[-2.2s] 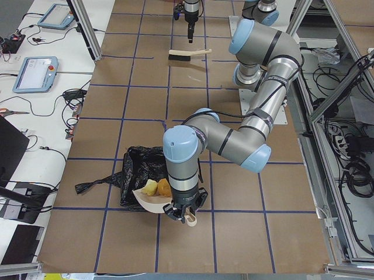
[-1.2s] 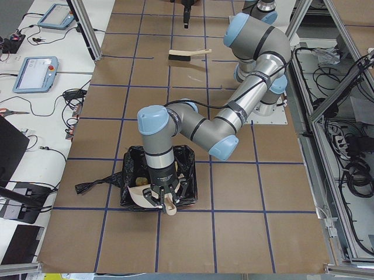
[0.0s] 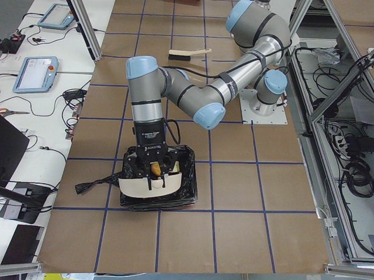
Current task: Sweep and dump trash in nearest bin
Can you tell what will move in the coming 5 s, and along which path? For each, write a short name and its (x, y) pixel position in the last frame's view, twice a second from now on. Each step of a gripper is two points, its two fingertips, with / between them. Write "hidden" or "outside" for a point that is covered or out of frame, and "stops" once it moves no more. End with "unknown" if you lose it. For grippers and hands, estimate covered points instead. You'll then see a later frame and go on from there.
beige dustpan: (150, 185) (131, 156) (119, 129) (113, 109) (110, 91) (114, 81) (118, 70) (127, 60) (135, 54) (138, 52) (139, 51)
robot's left gripper: (151, 190)/(162, 187) (128, 152)/(140, 151) (123, 134)/(132, 133) (123, 109)/(131, 108) (127, 98)/(134, 96) (134, 90)/(139, 87) (140, 77)/(144, 73) (148, 64)/(151, 60) (157, 58)/(160, 54) (159, 53)/(160, 49) (161, 50)/(162, 46)

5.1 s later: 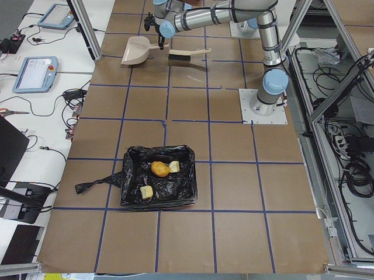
robot's left gripper: (162, 50)/(163, 46) (164, 51)/(165, 48) (165, 53)/(165, 49) (166, 54)/(166, 50) (165, 53)/(166, 46) (162, 52)/(164, 42) (164, 52)/(165, 40) (177, 48)/(179, 36) (184, 43)/(186, 30) (184, 46)/(185, 34) (184, 47)/(185, 35)

